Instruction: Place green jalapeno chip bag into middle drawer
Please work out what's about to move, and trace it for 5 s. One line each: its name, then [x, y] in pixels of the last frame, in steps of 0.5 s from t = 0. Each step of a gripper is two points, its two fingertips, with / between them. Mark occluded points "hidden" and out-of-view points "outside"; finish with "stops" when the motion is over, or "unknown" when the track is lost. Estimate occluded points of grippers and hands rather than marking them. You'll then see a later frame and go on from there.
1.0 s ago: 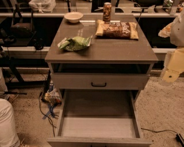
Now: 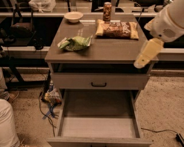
green jalapeno chip bag: [75, 44] [75, 44] [75, 44] [75, 44] [75, 44] [75, 44] [75, 44] [74, 44] [74, 43] [81, 44] [103, 46]
robot gripper: [139, 65]/[139, 59] [120, 54]/[121, 48] [118, 53]/[120, 47] [112, 50]/[114, 44] [100, 49]/[101, 42] [87, 49]/[88, 42] [81, 50]/[83, 42] [78, 49]/[80, 42] [78, 46]/[79, 43] [86, 43]/[86, 41] [109, 45]/[109, 43]

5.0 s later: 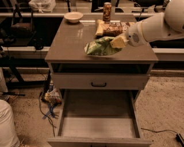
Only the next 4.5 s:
green jalapeno chip bag: [103, 46] [106, 51] [115, 66] [114, 82] [112, 88] [108, 96] [101, 105] [94, 107] [89, 110] [89, 111]
robot gripper: [109, 45]/[109, 43] [111, 51]/[111, 49] [120, 68]/[120, 66] [118, 83]/[118, 80] [116, 88]/[116, 85] [112, 95]/[112, 93] [105, 104]/[105, 102] [98, 107]/[98, 105] [93, 110]/[93, 108] [92, 111]/[92, 109]

